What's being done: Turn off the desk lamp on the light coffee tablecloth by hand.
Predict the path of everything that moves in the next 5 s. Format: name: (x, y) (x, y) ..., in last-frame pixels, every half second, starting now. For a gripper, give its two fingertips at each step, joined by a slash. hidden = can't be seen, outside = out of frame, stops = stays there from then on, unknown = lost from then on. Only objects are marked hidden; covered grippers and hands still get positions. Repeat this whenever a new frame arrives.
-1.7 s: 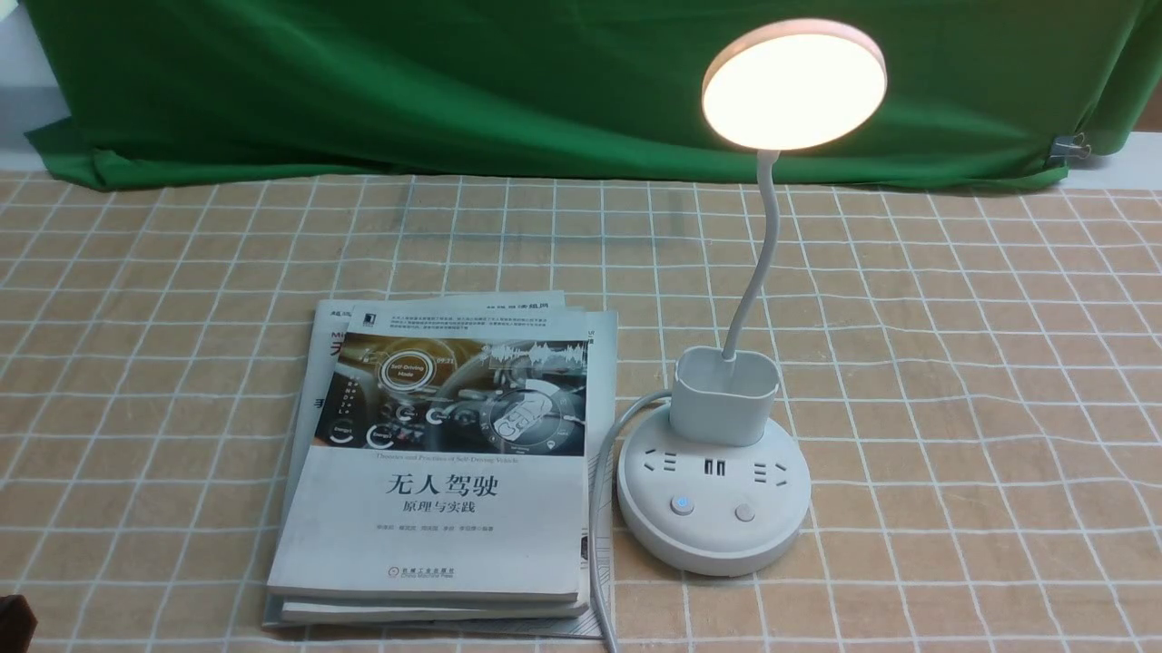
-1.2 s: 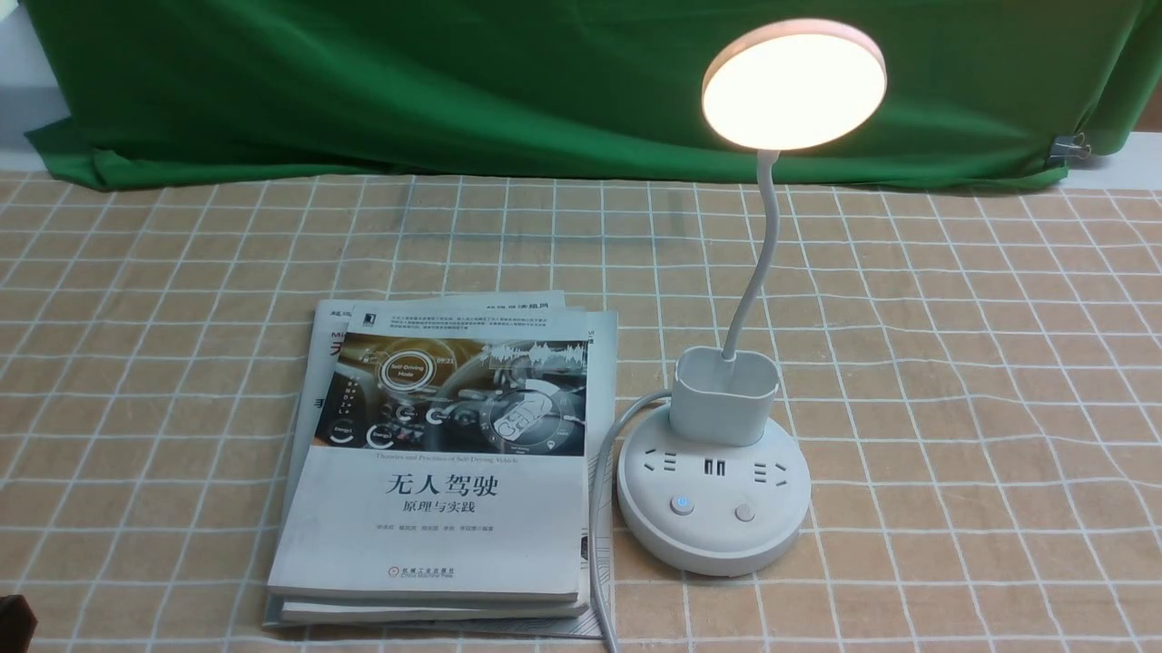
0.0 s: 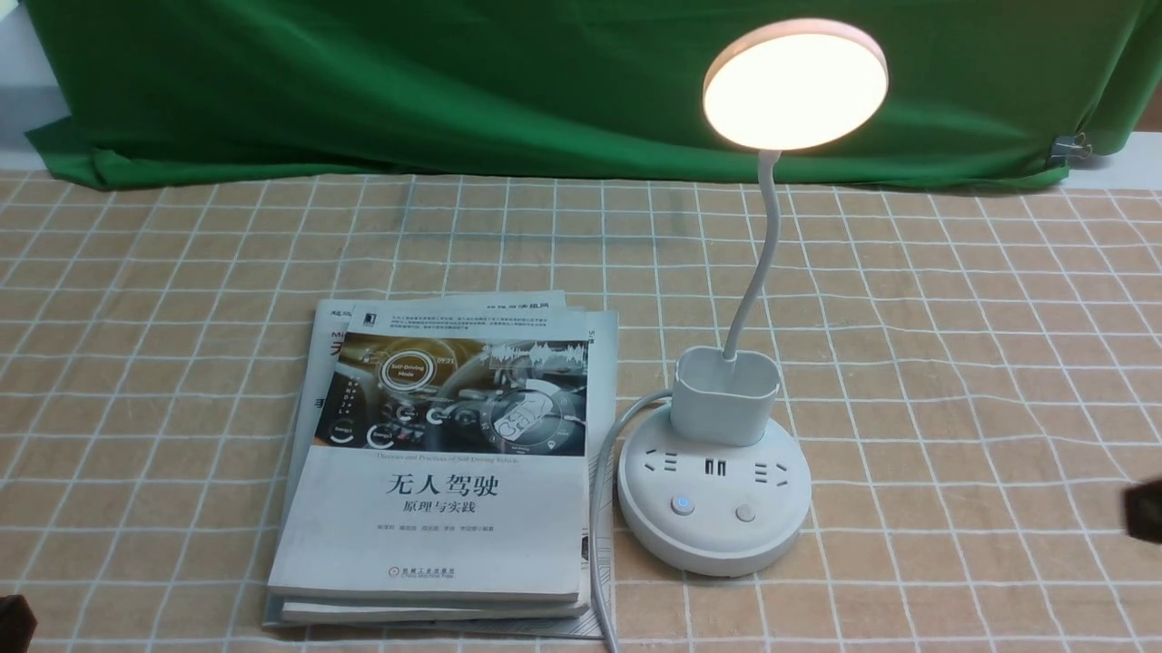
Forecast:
robot's right gripper: (1148, 525)/(1157, 525) (801, 489)/(807, 487) (754, 497)/(759, 495) (747, 510)/(752, 508) (752, 480)/(757, 479) (746, 497)/(751, 496) (738, 474)/(744, 472) (735, 504)/(740, 502) (752, 440)/(757, 438) (733, 496)/(738, 494) (734, 479)/(740, 477)

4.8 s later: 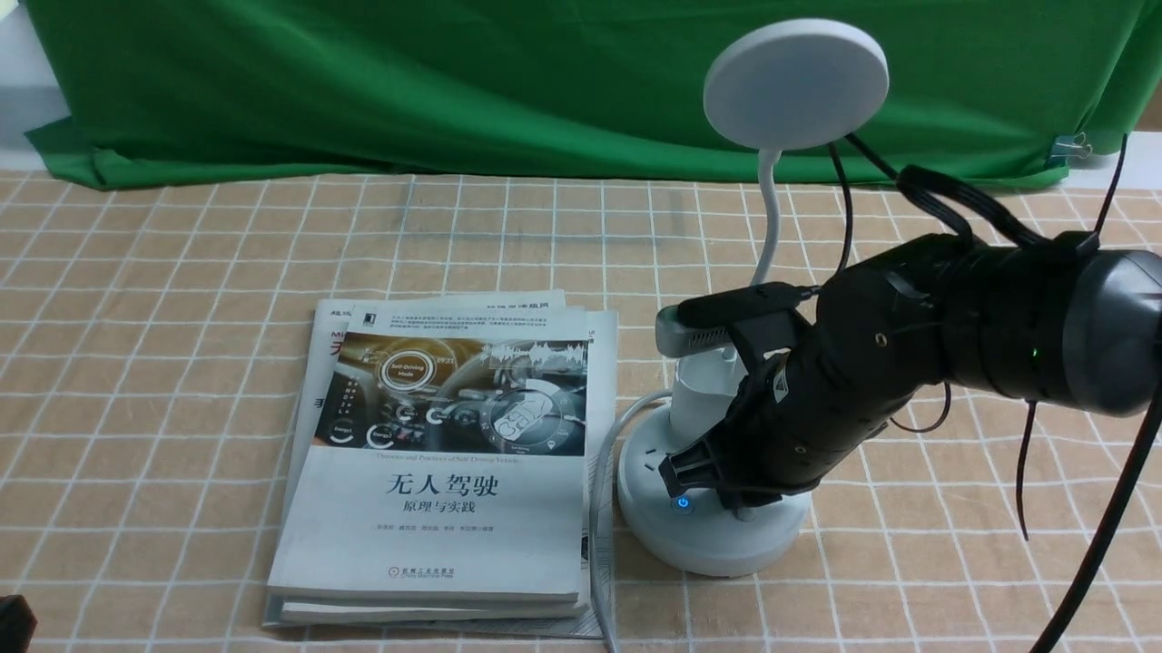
robot's right gripper: (730, 492)/(735, 491) (756, 448)/(762, 446) (897, 513)/(905, 509) (992, 411)/(996, 409) outside outside outside outside outside stops

